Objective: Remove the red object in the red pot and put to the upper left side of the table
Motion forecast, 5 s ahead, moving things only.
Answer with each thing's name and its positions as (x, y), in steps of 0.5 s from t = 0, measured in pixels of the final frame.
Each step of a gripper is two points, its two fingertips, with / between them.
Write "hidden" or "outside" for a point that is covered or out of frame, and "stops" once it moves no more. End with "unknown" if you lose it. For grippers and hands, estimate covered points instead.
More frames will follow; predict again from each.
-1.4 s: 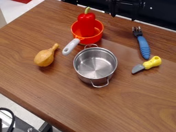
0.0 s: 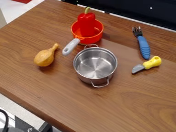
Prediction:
red bell pepper: (87, 24) (87, 24) (87, 24) (87, 24) (88, 24) (87, 24) (89, 23) (92, 18) (82, 18) (69, 19) (56, 21)
black robot gripper: outside (78, 13)/(99, 14) (75, 16)/(96, 17) (75, 18)/(97, 19) (76, 20)/(98, 22) (76, 21)/(97, 24) (78, 20)/(99, 23) (81, 16)/(102, 17) (71, 15)/(92, 17) (59, 16)/(78, 18) (46, 16)/(65, 20)

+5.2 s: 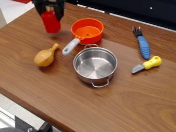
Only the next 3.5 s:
red bell pepper: (51, 21) (50, 27) (52, 28) (53, 28) stops
black robot gripper: (41, 17)/(59, 21) (40, 22)/(58, 26) (42, 21)/(61, 24) (44, 18)/(63, 20) (45, 12)/(65, 12) outside outside (73, 27)/(93, 31)

